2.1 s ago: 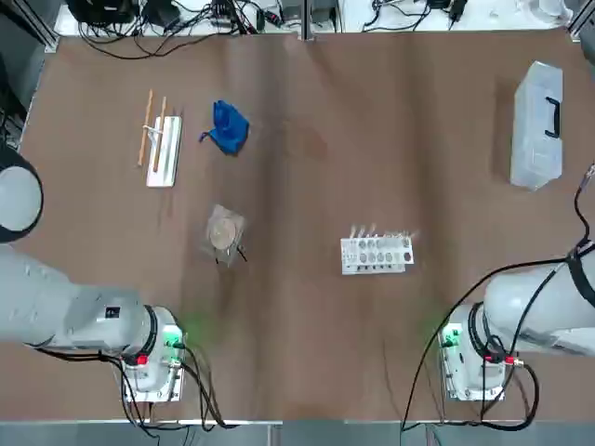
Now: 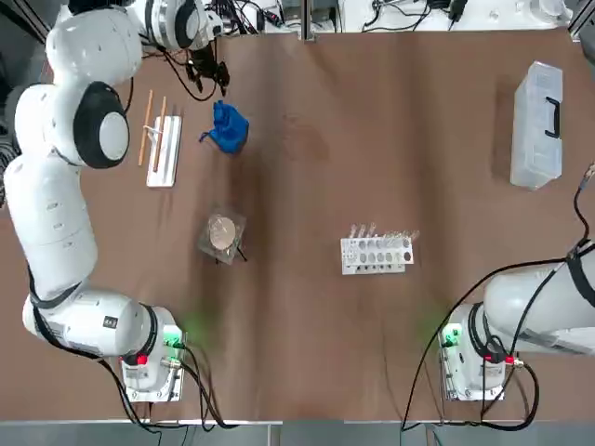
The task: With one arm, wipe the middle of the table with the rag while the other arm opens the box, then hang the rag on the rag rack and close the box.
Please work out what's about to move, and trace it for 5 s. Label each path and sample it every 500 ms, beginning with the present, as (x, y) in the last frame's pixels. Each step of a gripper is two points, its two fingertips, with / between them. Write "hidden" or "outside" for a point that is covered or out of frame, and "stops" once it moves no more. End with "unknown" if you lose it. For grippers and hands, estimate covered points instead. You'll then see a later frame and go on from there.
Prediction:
blue rag: (228, 127) (228, 129) (228, 130) (239, 134) (265, 138) (290, 142) (314, 149) (332, 156) (329, 161) (324, 154) (303, 134)
left gripper: (201, 91)/(224, 95) (211, 100)/(228, 102) (222, 108)/(231, 110) (240, 115)/(245, 116) (272, 121)/(277, 123) (301, 127)/(307, 129) (322, 129)/(327, 131) (336, 135)/(341, 136) (331, 143)/(337, 144) (320, 134)/(325, 135) (295, 115)/(301, 115)
right gripper: outside outside outside outside outside outside outside outside outside (521, 34)/(556, 40) (506, 86)/(523, 88)

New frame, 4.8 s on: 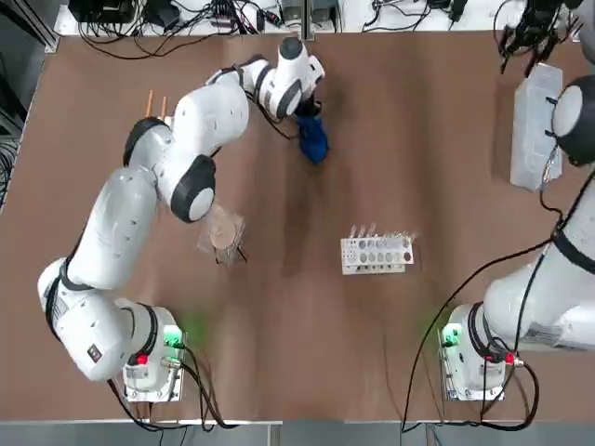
blue rag: (312, 138) (290, 128) (267, 138) (270, 137) (290, 140) (307, 146) (297, 140) (263, 124) (235, 103) (192, 99) (147, 110)
clear plastic box with black handle: (537, 125) (537, 125) (537, 125) (537, 125) (537, 125) (540, 125) (552, 126) stops
left gripper: (305, 118)/(311, 119) (281, 110)/(286, 110) (258, 115)/(264, 115) (264, 111)/(270, 111) (297, 117)/(302, 118) (315, 128)/(321, 129) (295, 126)/(301, 126) (254, 108)/(260, 108) (221, 79)/(227, 79) (176, 70)/(181, 70) (131, 82)/(137, 82)
right gripper: (502, 73)/(527, 76) (511, 106)/(516, 107) (519, 110)/(523, 110) (522, 115)/(526, 114) (524, 114)/(528, 113) (540, 107)/(544, 107) (569, 101)/(574, 101) (575, 102)/(580, 103) (569, 92)/(576, 95) (542, 49)/(563, 54) outside

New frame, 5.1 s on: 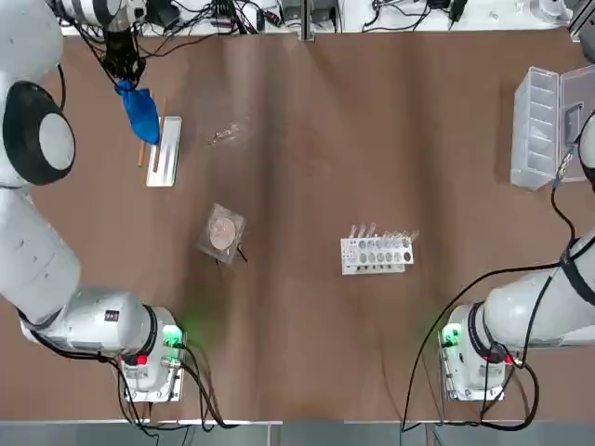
blue rag: (139, 112) (149, 125) (152, 119) stops
clear plastic box with black handle: (556, 126) (556, 126) (556, 126) (556, 126) (556, 126) (556, 126) (556, 126) (556, 126) (556, 126) (548, 124) (540, 123)
left gripper: (124, 85)/(129, 85) (138, 103)/(143, 103) (141, 91)/(147, 91) (132, 92)/(156, 90) (131, 56)/(162, 55) outside outside outside outside outside outside
right gripper: outside (523, 2)/(559, 7) (519, 3)/(553, 7) (517, 5)/(552, 8) (517, 13)/(551, 17) outside outside outside (589, 150)/(593, 151) (579, 127)/(581, 130) (557, 100)/(559, 104)

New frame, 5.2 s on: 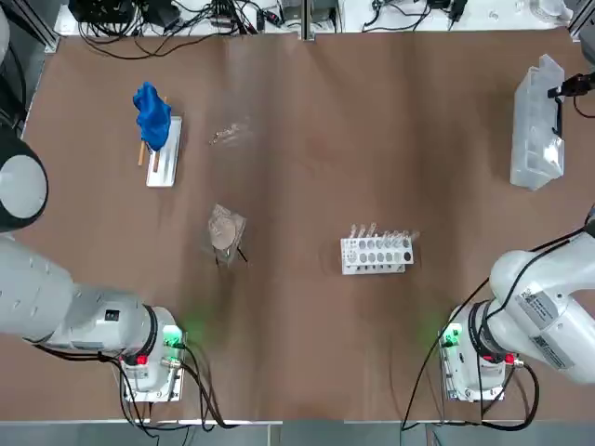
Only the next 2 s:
right gripper: (548, 92)/(549, 97) (547, 95)/(550, 99) (552, 70)/(556, 74) (550, 24)/(564, 28) (522, 2)/(557, 5)

